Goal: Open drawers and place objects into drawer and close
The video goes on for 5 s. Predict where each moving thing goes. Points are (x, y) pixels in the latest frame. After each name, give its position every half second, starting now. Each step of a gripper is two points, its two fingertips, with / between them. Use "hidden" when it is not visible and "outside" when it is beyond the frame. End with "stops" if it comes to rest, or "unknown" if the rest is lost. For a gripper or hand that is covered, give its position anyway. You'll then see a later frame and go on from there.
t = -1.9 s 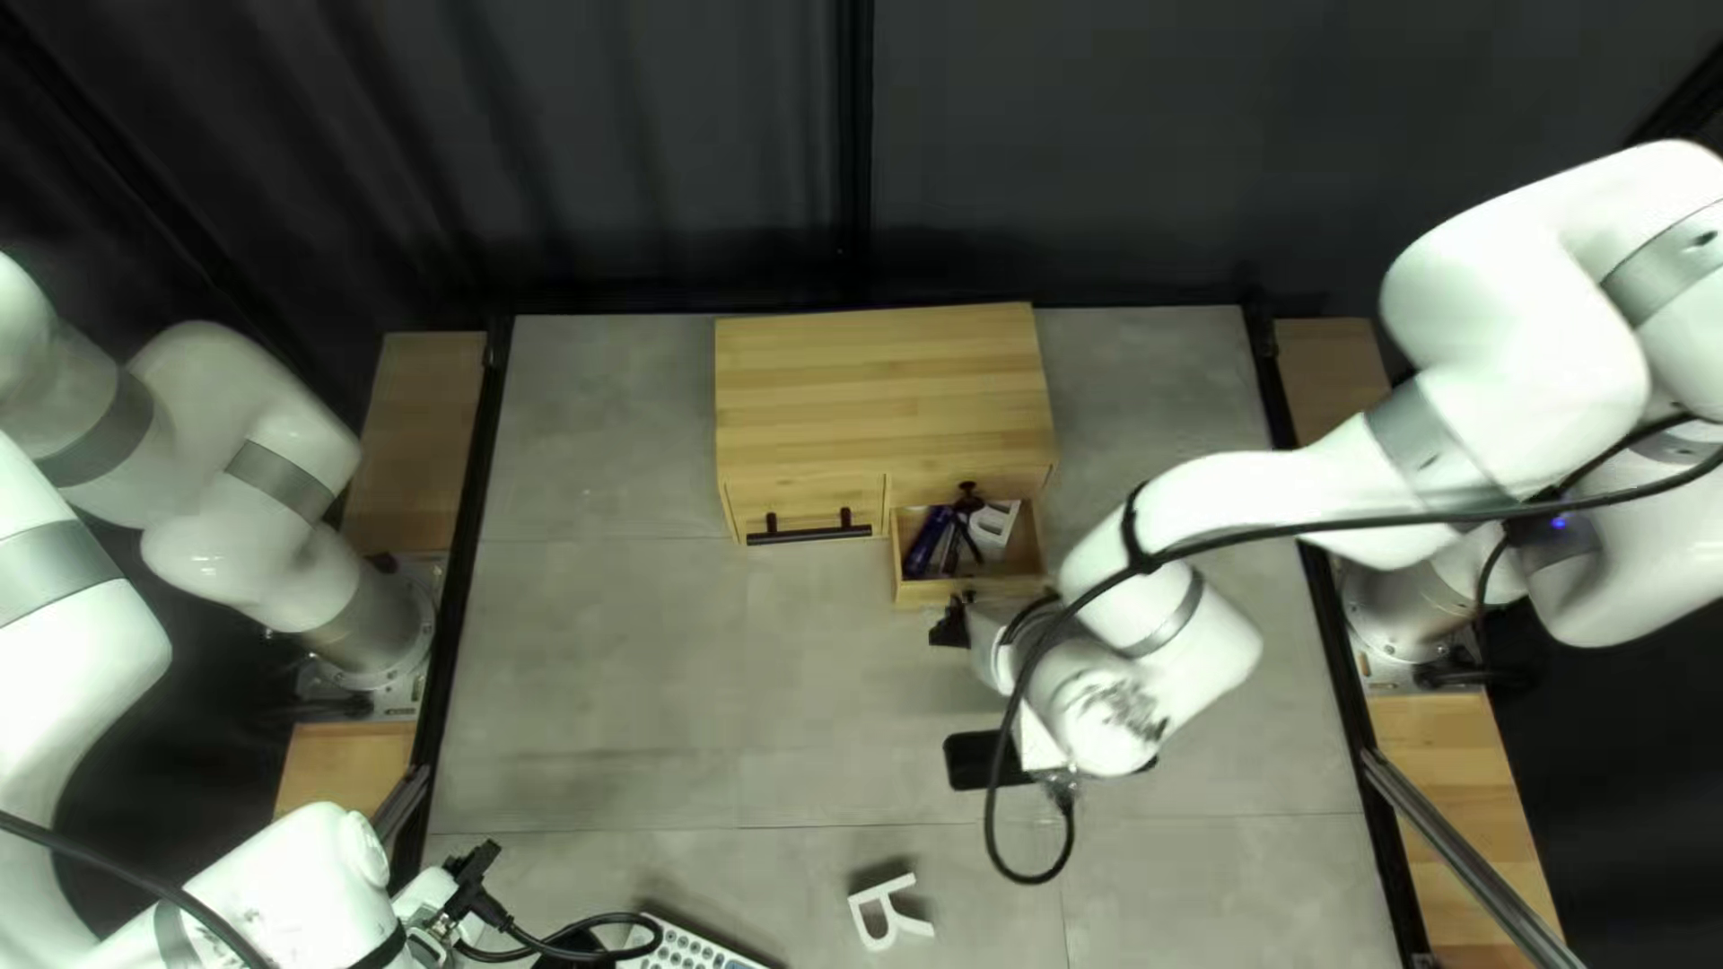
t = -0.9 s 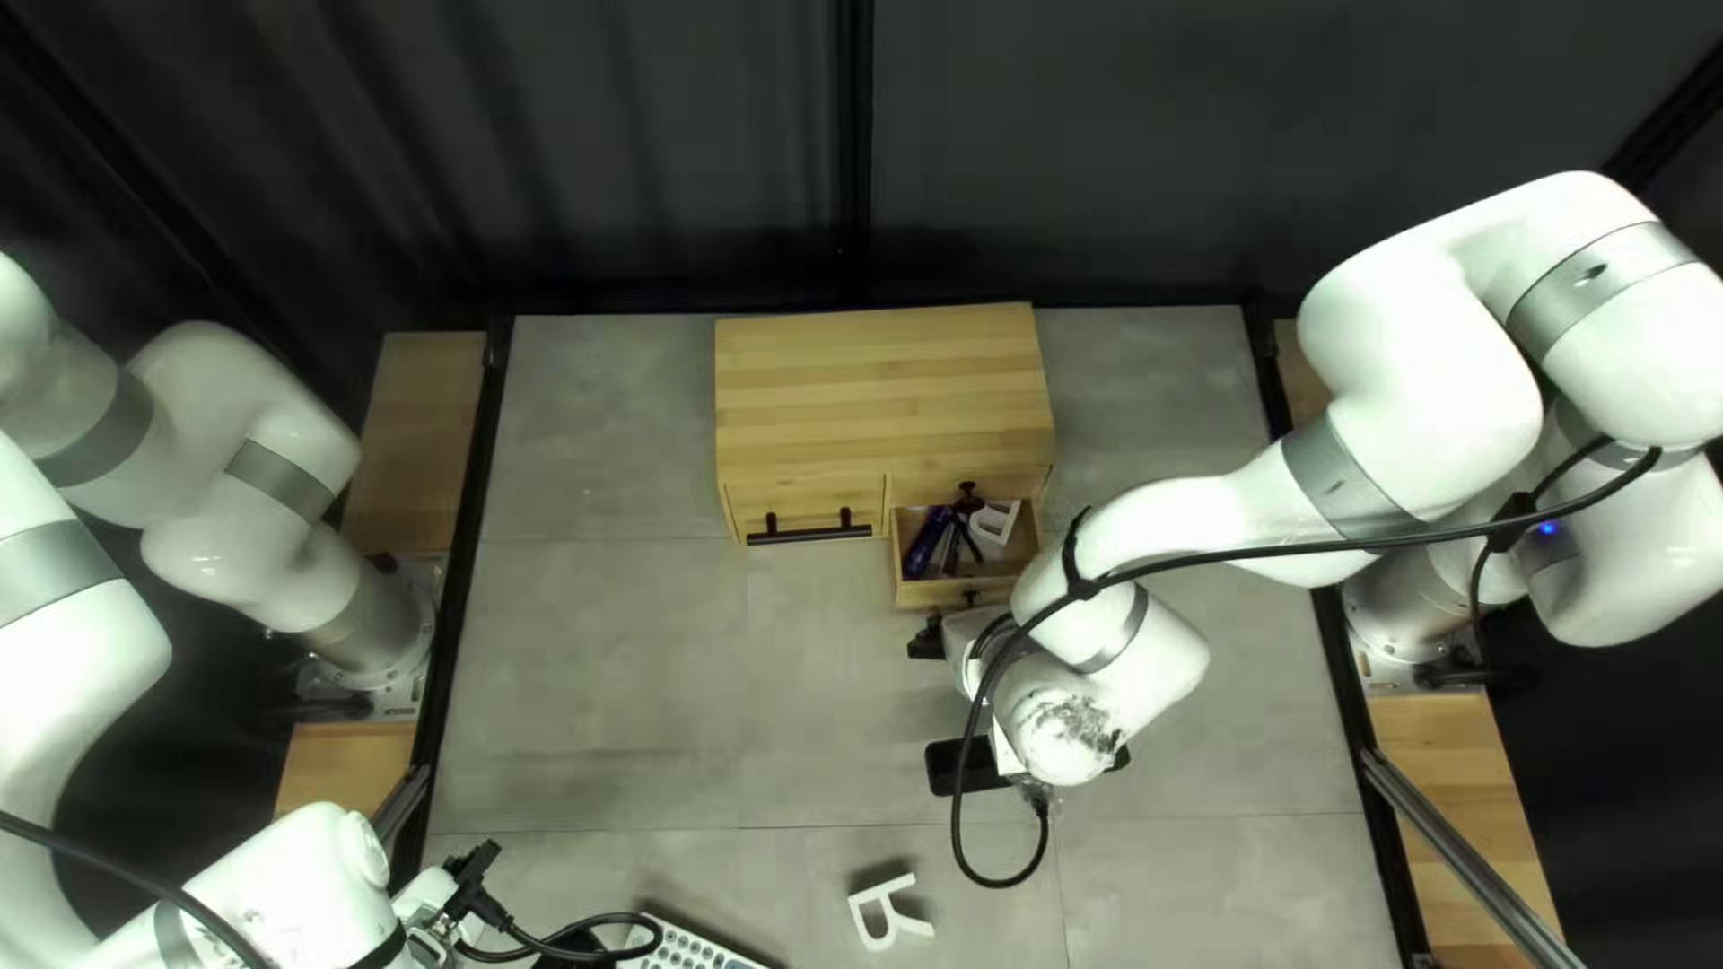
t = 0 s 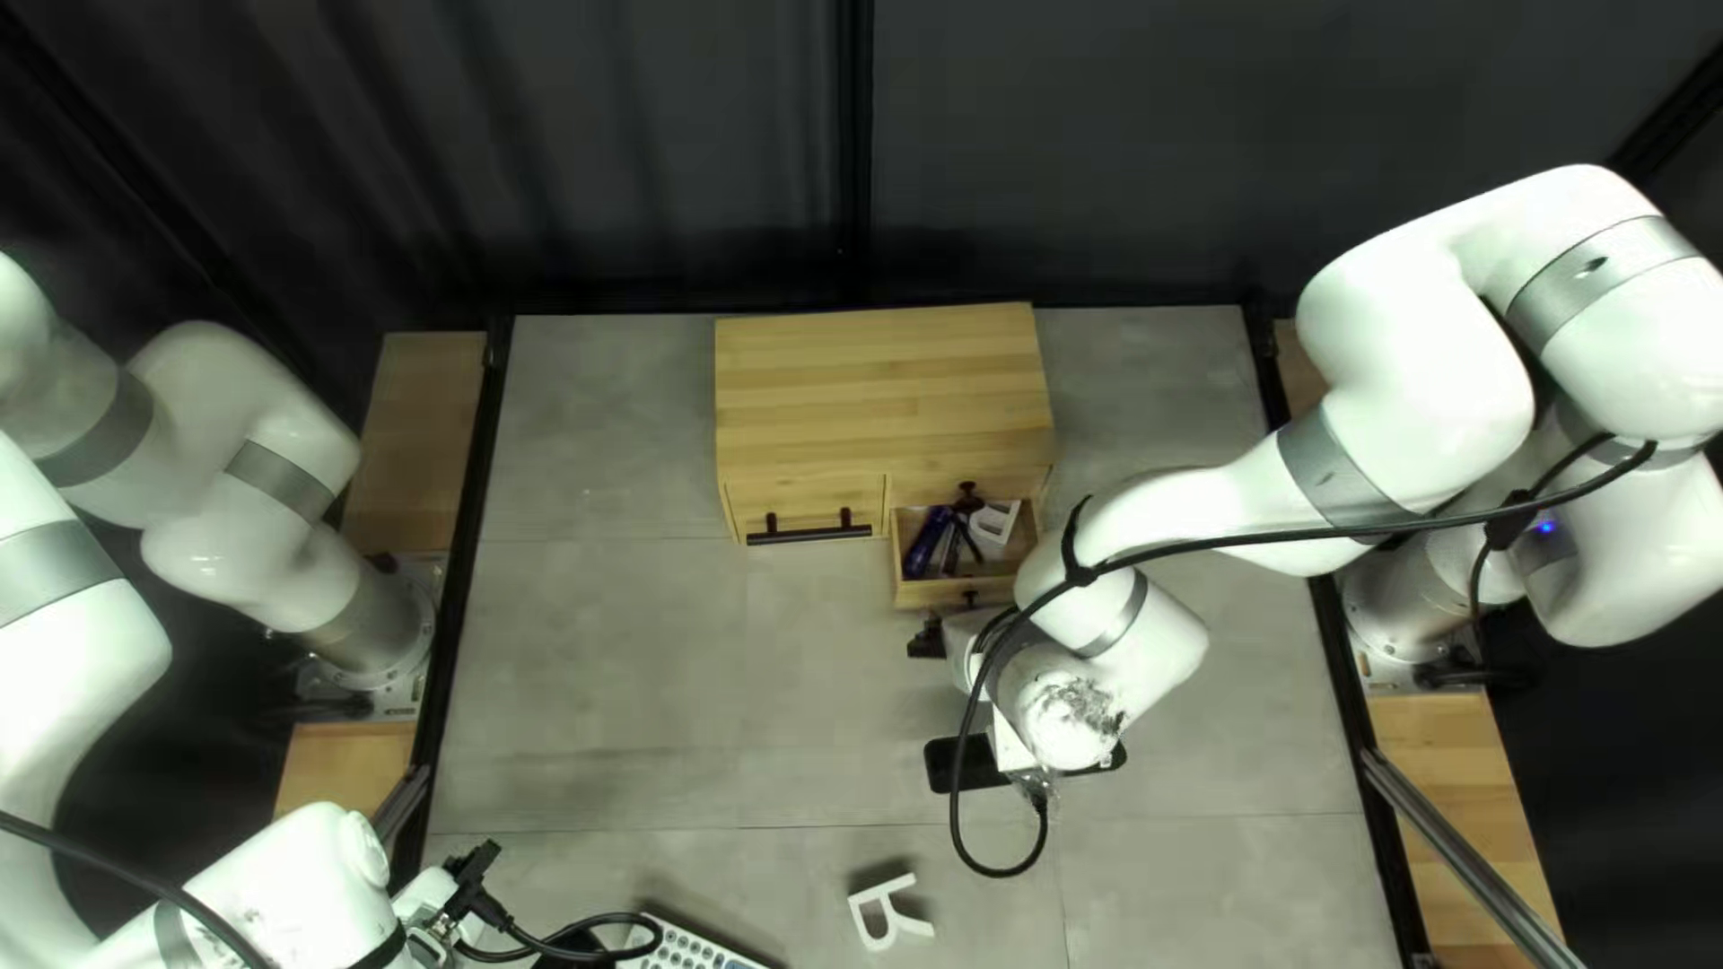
right gripper: (934, 614)/(1023, 606) (938, 607)/(1026, 601) (940, 597)/(1028, 592) (942, 588)/(1031, 583) (936, 589)/(1024, 584) (932, 594)/(1020, 589) (934, 578)/(1023, 573) stops

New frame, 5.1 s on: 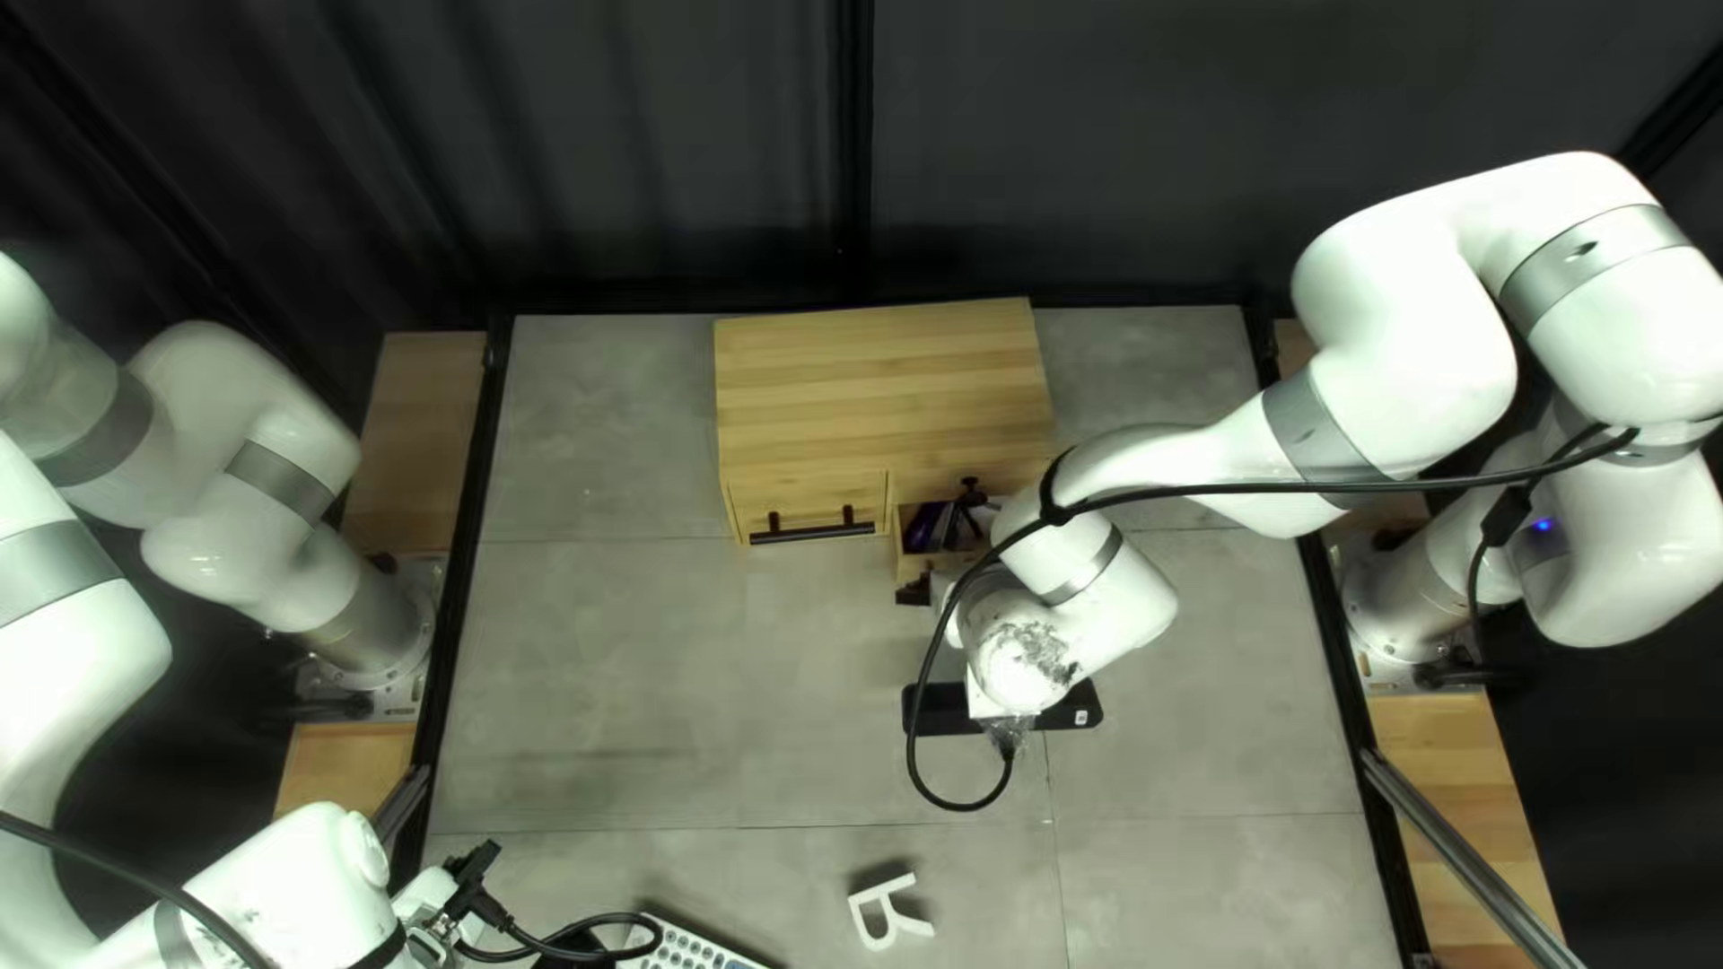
wooden drawer with pens and small items: (964, 519) (964, 511) (964, 506) (964, 498) (961, 490) (961, 487) (961, 479) stops
right gripper: (929, 565)/(1018, 560) (929, 554)/(1018, 549) (929, 546)/(1018, 541) (929, 538)/(1018, 533) (926, 530)/(1015, 528) (926, 525)/(1015, 522) (923, 516)/(1012, 514) (923, 509)/(1012, 506) (923, 505)/(1012, 503) (925, 504)/(1014, 502) (932, 526)/(1021, 524)

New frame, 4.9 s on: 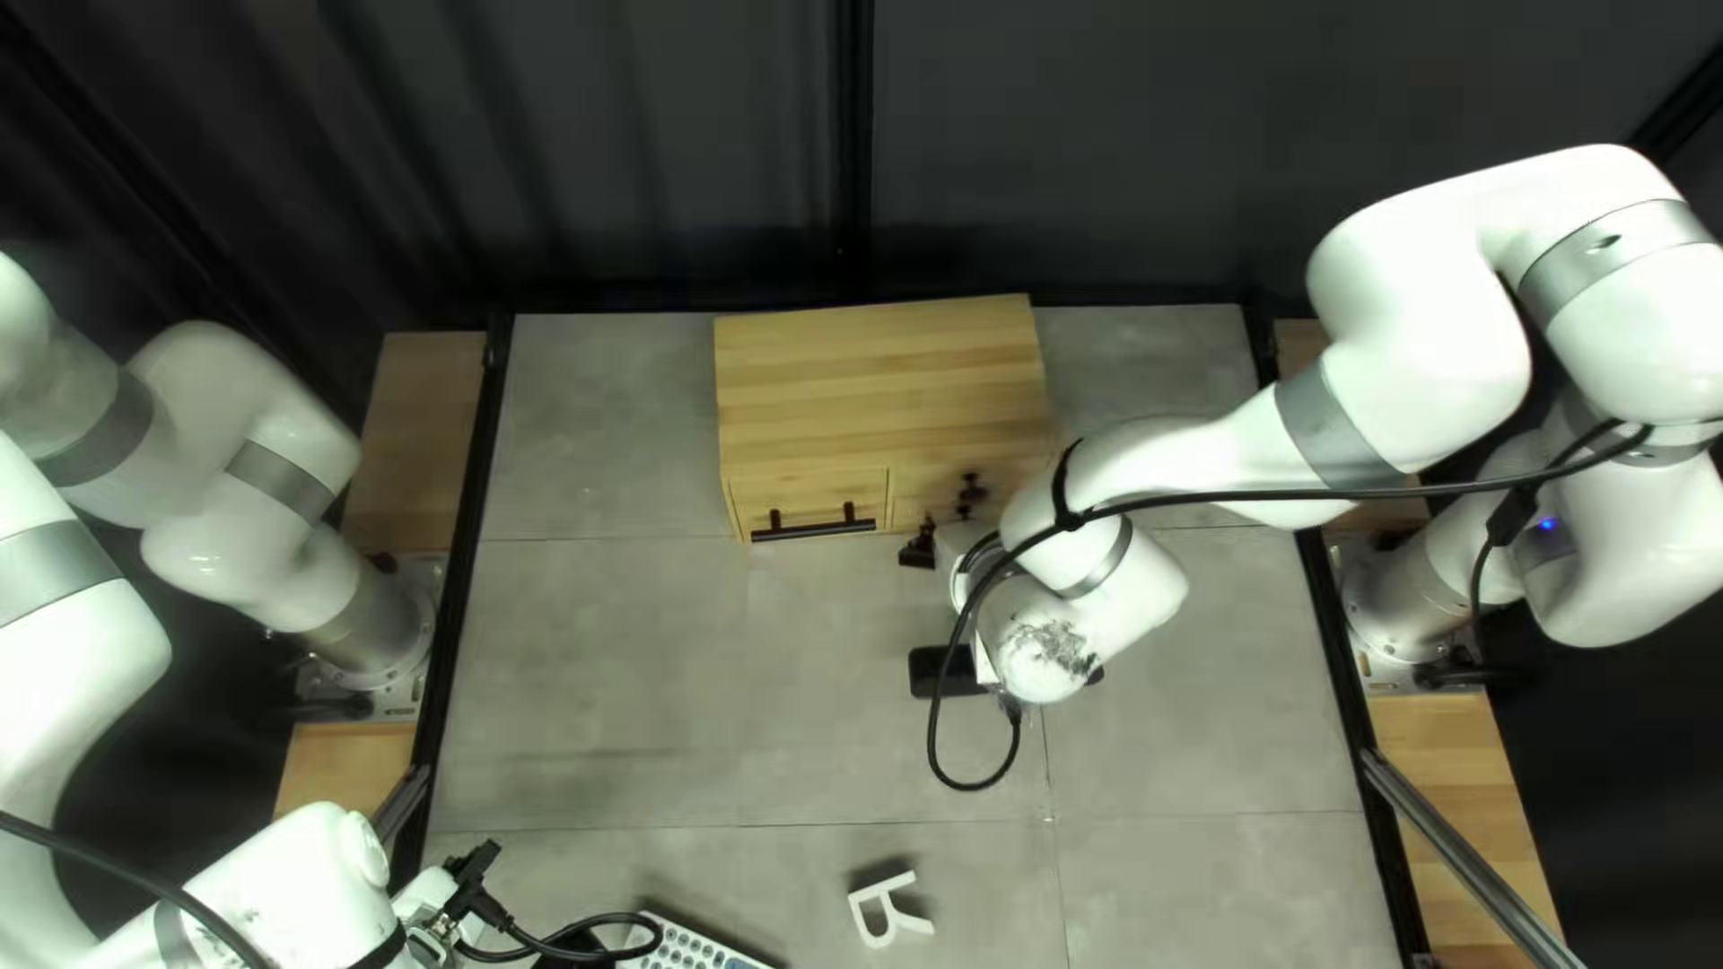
right gripper: (929, 514)/(1018, 511) (943, 561)/(1031, 561) (951, 579)/(1042, 579) (956, 589)/(1047, 589) (957, 588)/(1053, 585) (952, 567)/(1051, 560) (941, 535)/(1038, 524) (933, 515)/(1027, 505) (930, 509)/(1020, 503) stops

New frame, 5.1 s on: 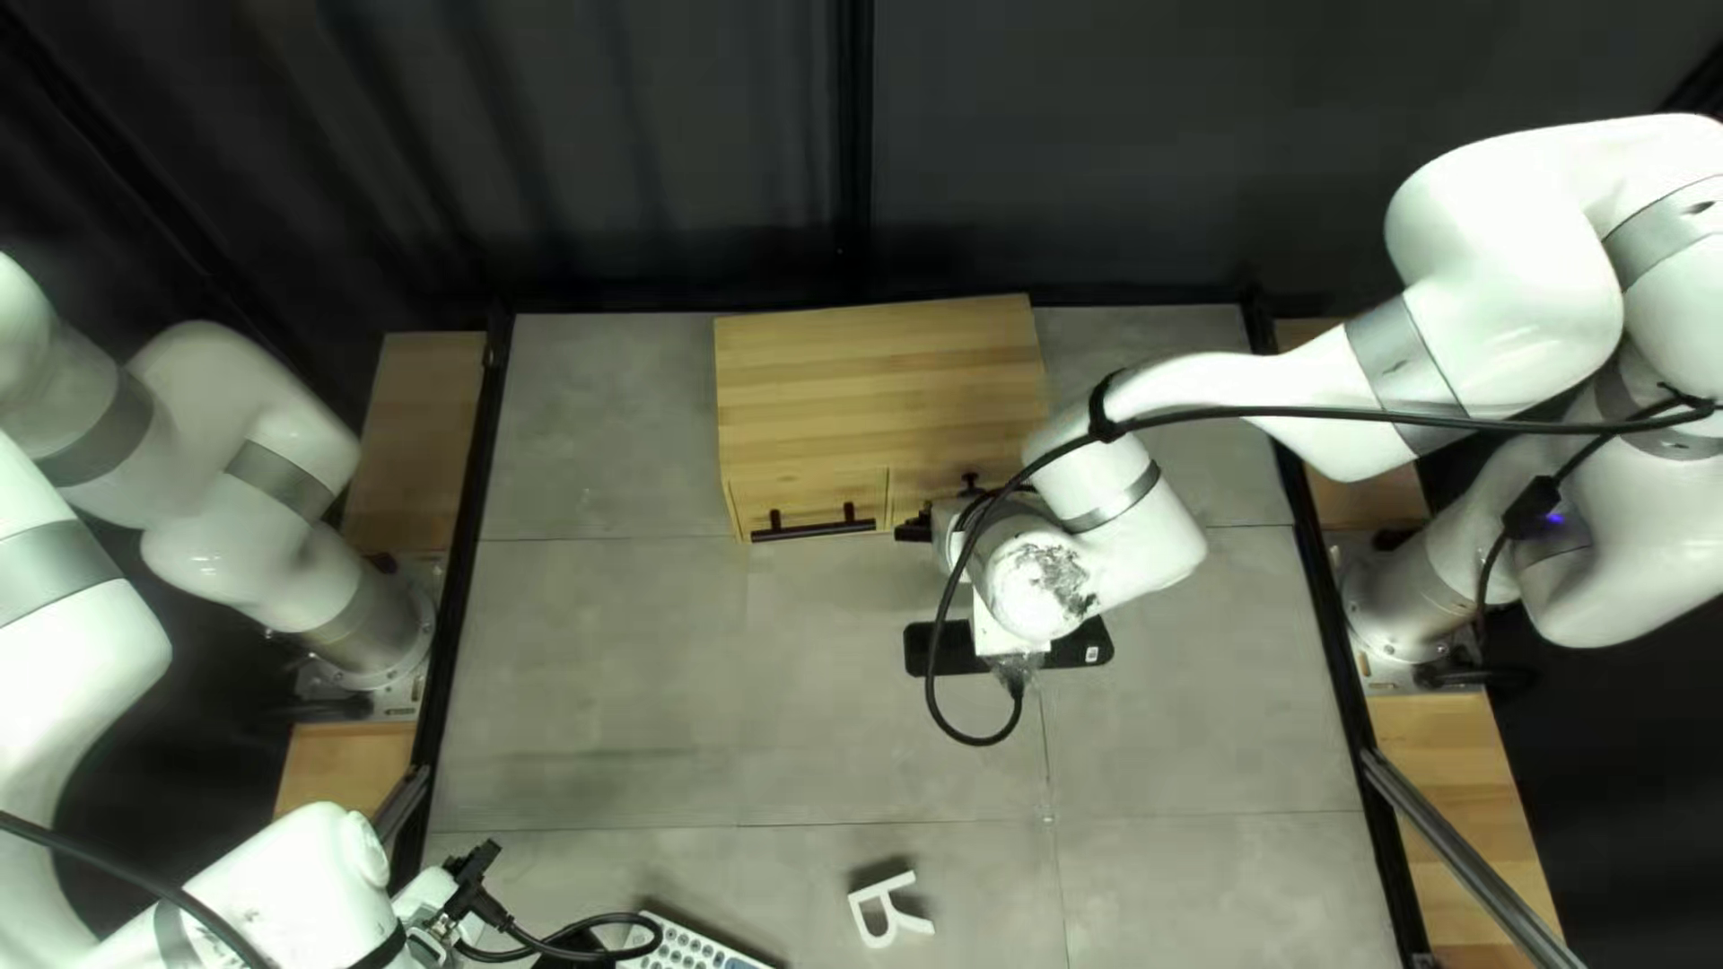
empty wooden drawer with black knob: (964, 433) (964, 433) (964, 433) (964, 433) (964, 436) (966, 442) (966, 446) (969, 453) (969, 464) (970, 470) (972, 478)
right gripper: (929, 501)/(1018, 495) (929, 501)/(1018, 495) (929, 501)/(1018, 495) (943, 498)/(1003, 495) (964, 495)/(980, 495) (966, 498)/(983, 498) (966, 505)/(983, 505) (969, 513)/(985, 513) (969, 523)/(985, 523) (969, 529)/(985, 529) (969, 537)/(985, 537)

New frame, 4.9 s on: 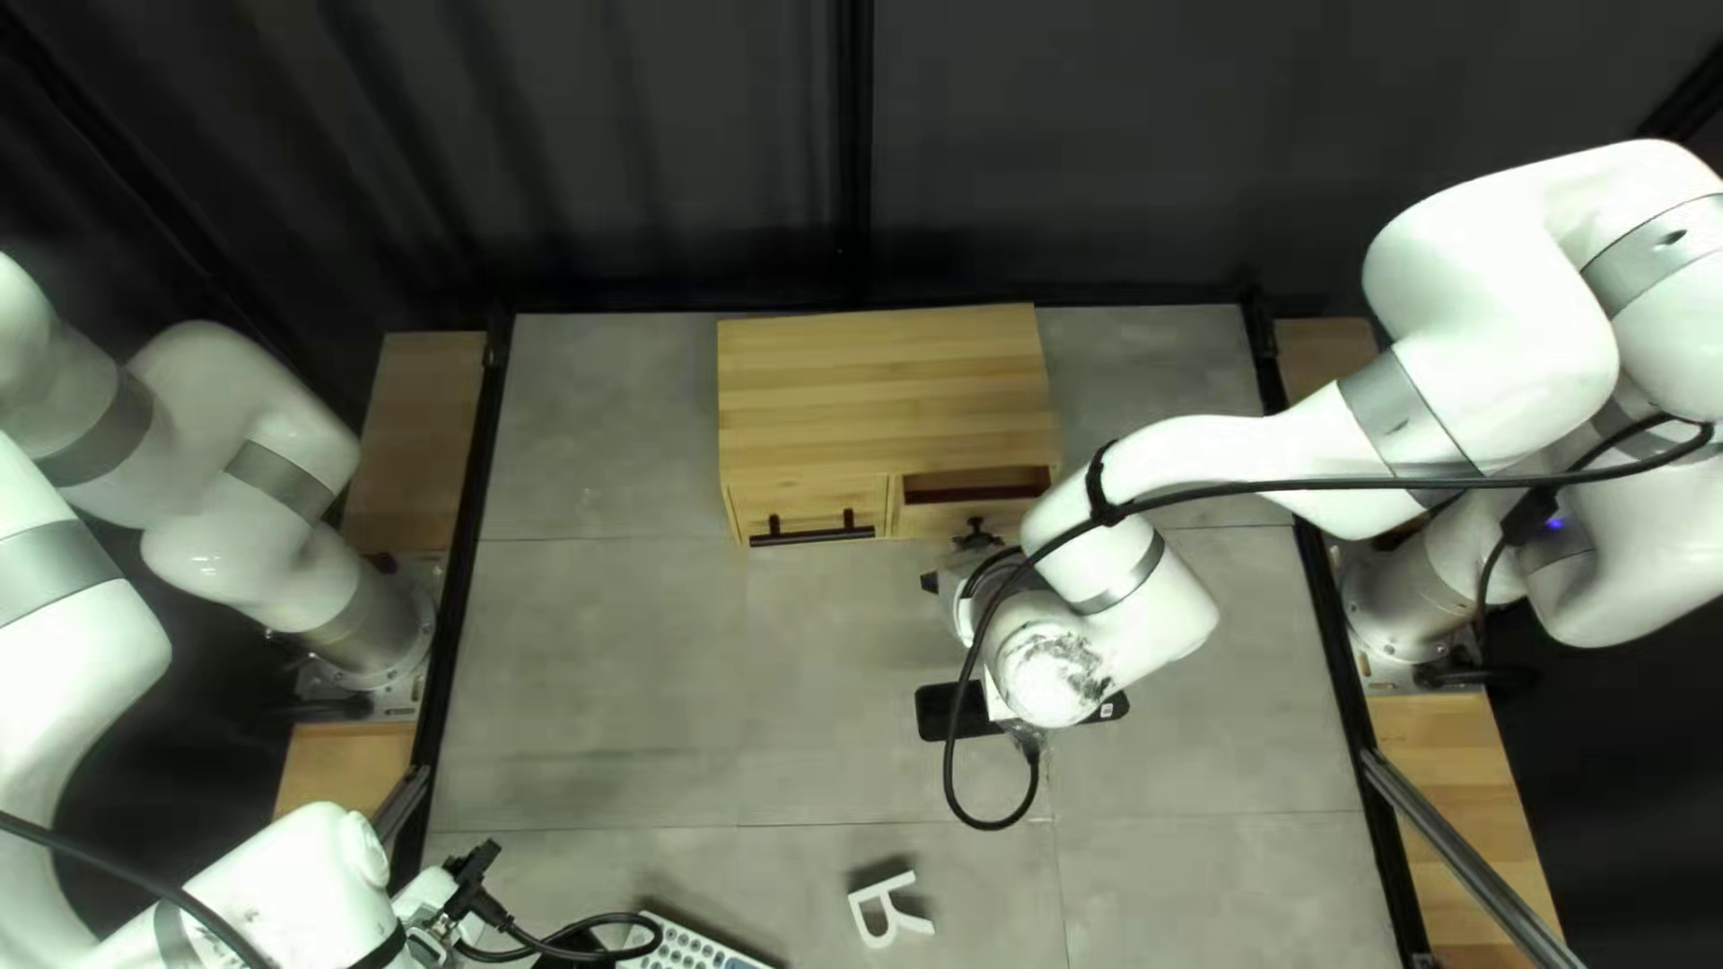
right gripper: (969, 536)/(985, 536) (969, 542)/(985, 542) (971, 553)/(987, 553) (973, 570)/(990, 570) (978, 585)/(994, 585) (958, 579)/(1035, 568) (956, 525)/(1058, 511) (948, 522)/(1045, 506) (951, 531)/(1048, 514) (944, 570)/(1039, 558) (931, 589)/(1024, 583)

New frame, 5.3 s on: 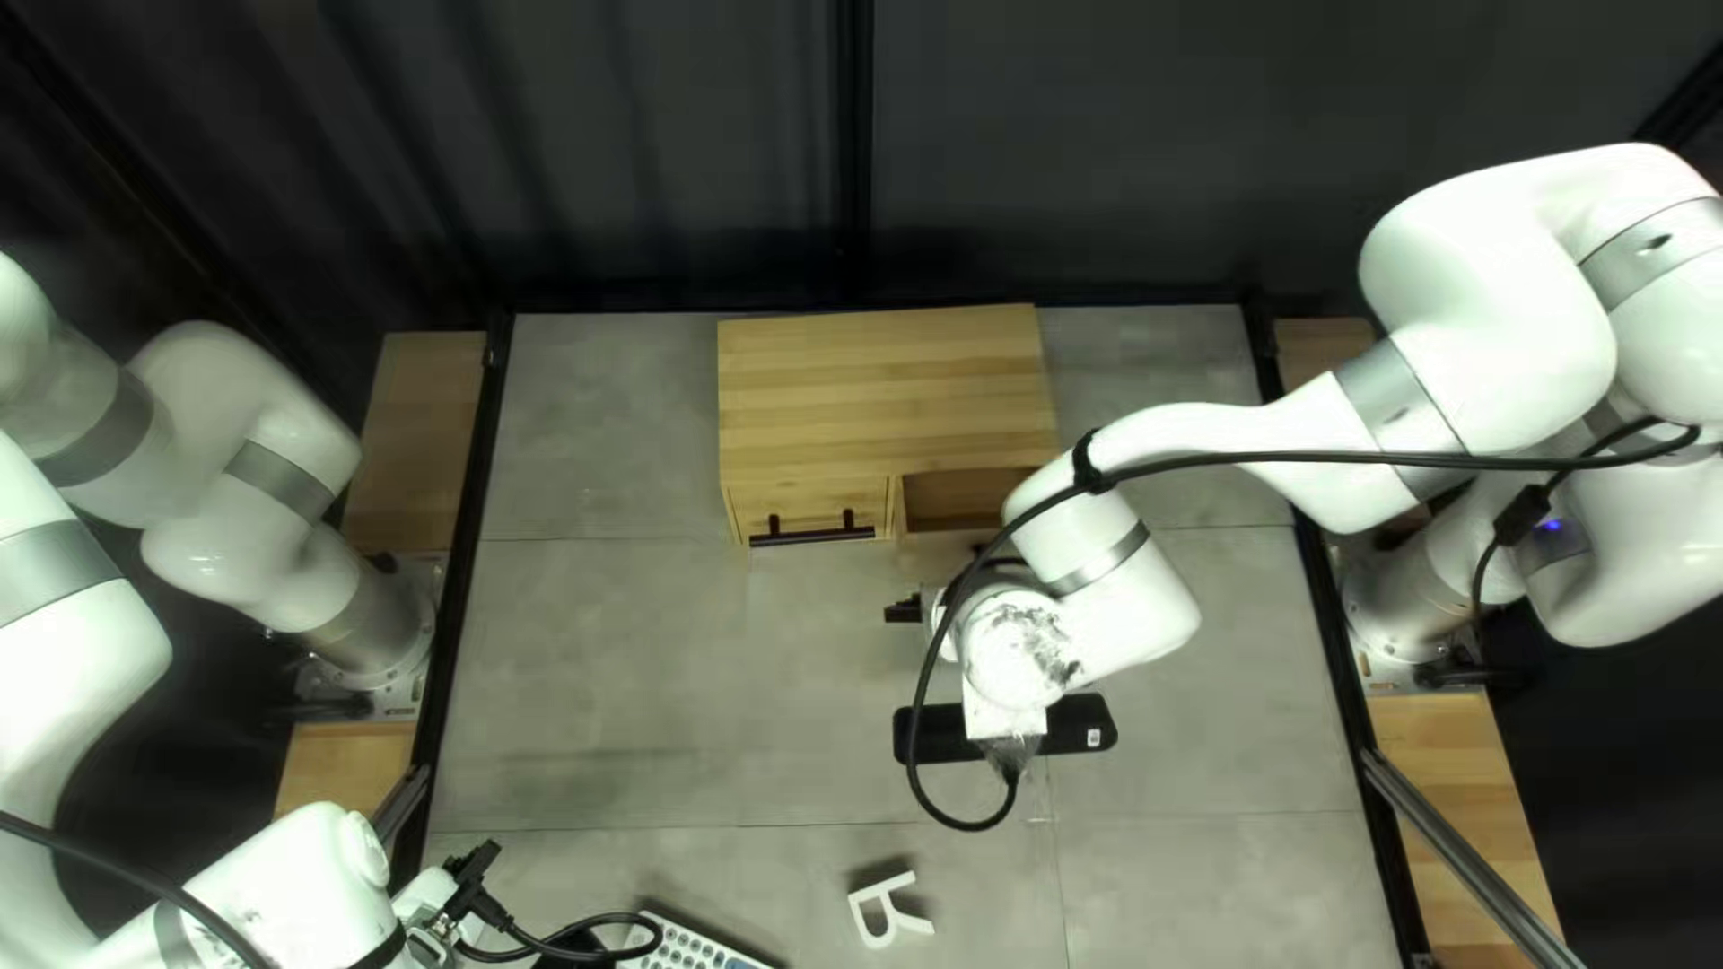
right gripper: (921, 589)/(1012, 584) (929, 587)/(1020, 579) (930, 582)/(1020, 574) (931, 578)/(1020, 570) (939, 573)/(1014, 567) (966, 565)/(990, 563) (968, 568)/(993, 567) (949, 580)/(1017, 577) (935, 579)/(1025, 573) (930, 568)/(1020, 560) (931, 565)/(1020, 557)

